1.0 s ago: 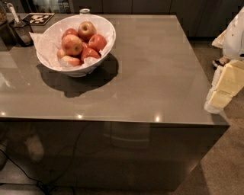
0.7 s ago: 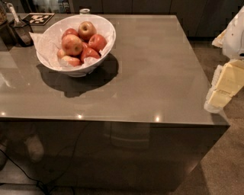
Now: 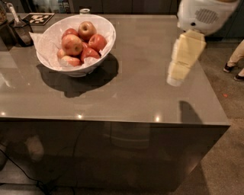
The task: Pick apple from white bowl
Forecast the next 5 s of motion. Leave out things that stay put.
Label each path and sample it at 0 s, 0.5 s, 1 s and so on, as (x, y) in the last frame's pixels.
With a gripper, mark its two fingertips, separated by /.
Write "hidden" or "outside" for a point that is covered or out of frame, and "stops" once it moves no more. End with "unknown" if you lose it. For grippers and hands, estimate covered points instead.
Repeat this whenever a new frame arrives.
robot gripper: (173, 84)/(172, 77) (162, 77)/(161, 70) (140, 63)/(140, 56) (124, 42)/(125, 37) (108, 39)/(109, 33) (91, 42)/(93, 37) (87, 45)/(89, 39) (77, 50)/(82, 40) (74, 50)/(81, 35) (68, 56)/(77, 39) (63, 62)/(73, 43)

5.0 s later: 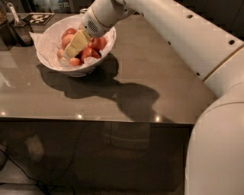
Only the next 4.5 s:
red-yellow apple: (72, 45) (72, 45) (72, 45) (72, 45) (72, 45) (72, 45) (72, 45) (71, 44) (69, 43) (63, 38)
robot gripper: (63, 62)/(73, 43) (62, 61)/(71, 42) (60, 59)/(69, 40) (60, 59)/(68, 40) (60, 60)/(69, 42) (61, 61)/(69, 43) (64, 56)/(69, 46) (63, 55)/(68, 45) (61, 54)/(66, 44) (56, 49)/(60, 38)

